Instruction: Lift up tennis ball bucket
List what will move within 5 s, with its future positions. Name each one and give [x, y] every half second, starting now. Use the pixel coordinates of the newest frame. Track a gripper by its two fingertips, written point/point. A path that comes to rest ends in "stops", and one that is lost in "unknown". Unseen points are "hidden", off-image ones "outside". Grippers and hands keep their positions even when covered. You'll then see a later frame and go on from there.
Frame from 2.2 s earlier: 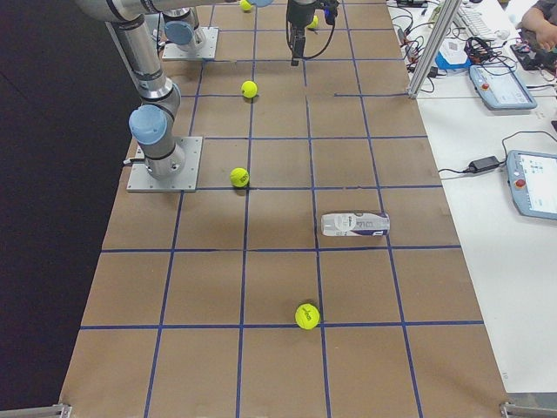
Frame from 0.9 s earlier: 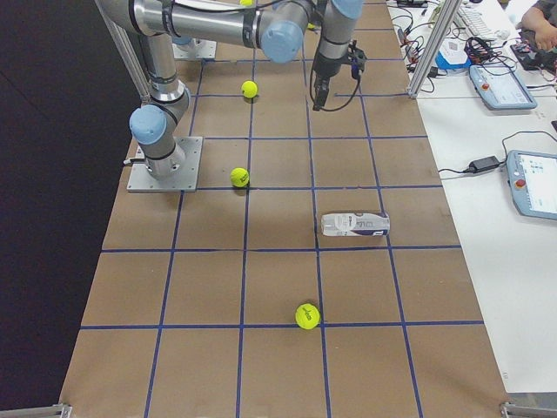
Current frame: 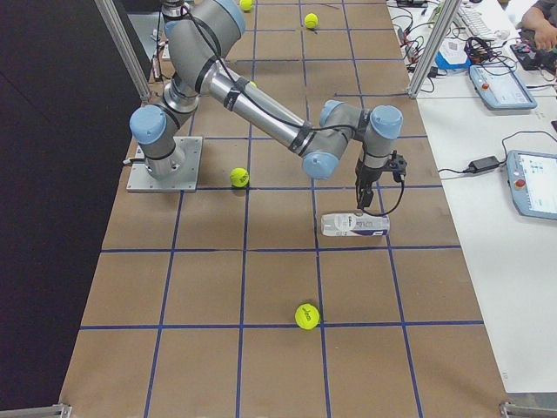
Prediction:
clear tennis ball can with white label: [355, 225] [355, 225] [355, 225] [355, 225] [355, 224] [355, 224] [353, 199] [351, 163] [348, 127] [331, 98] [315, 78]
robot's right gripper: [358, 185]/[360, 207] [362, 200]/[365, 222] [368, 208]/[374, 229] [369, 209]/[376, 231] [368, 212]/[375, 233] [367, 212]/[374, 233] [366, 212]/[371, 227] [366, 184]/[371, 194] [361, 121]/[370, 127] [330, 80]/[340, 82] [308, 63]/[318, 62]

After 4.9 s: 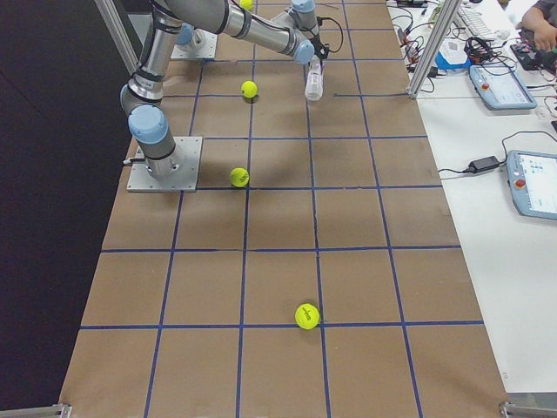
clear tennis ball can with white label: [314, 78] [317, 78] [319, 78] [325, 78] [326, 78] [325, 78] [324, 78] [323, 78] [323, 75] [324, 72] [326, 65]
robot's left gripper: outside outside outside outside outside [320, 10]/[322, 13] [327, 42]/[330, 42] [326, 56]/[330, 53] [323, 61]/[327, 57] [322, 62]/[325, 60] [328, 46]/[328, 46]
robot's right gripper: [312, 67]/[322, 66] [302, 58]/[314, 56] [315, 58]/[335, 56] [323, 62]/[345, 67] [307, 60]/[326, 74] [291, 60]/[302, 79] [287, 62]/[294, 81] stops

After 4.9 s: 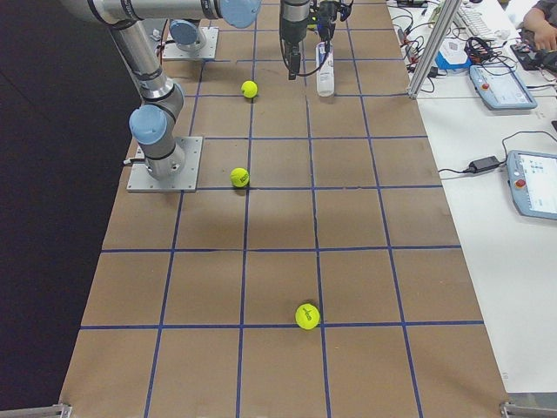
clear tennis ball can with white label: [325, 70] [328, 53] [332, 36] [336, 20] [337, 22] [334, 28] [331, 33] [332, 35] [333, 37] [334, 40] [336, 44]
robot's left gripper: [326, 53]/[327, 52] [329, 31]/[330, 31] [330, 14]/[331, 14] [337, 6]/[337, 7] [338, 10]/[338, 10] [337, 16]/[337, 17] [333, 19]/[333, 20] [332, 19]/[331, 19] [331, 21]/[331, 22] [334, 28]/[334, 29] [336, 29]/[334, 35]
robot's right gripper: [288, 59]/[292, 79] [288, 56]/[289, 75] [295, 45]/[298, 62] [299, 44]/[302, 61] [301, 45]/[304, 62] [299, 47]/[303, 64] [299, 50]/[301, 67] stops

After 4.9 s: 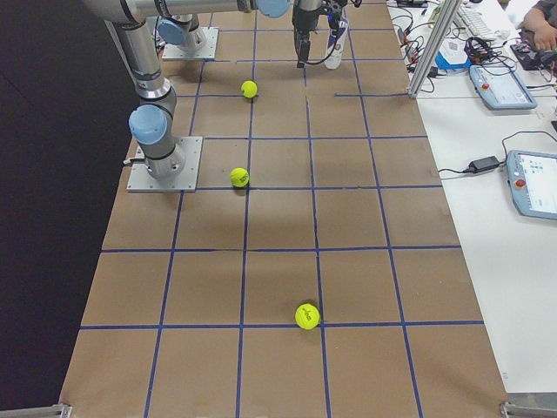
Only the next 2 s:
robot's left gripper: [335, 32]/[335, 33] [338, 16]/[335, 27] outside/[321, 1] outside outside

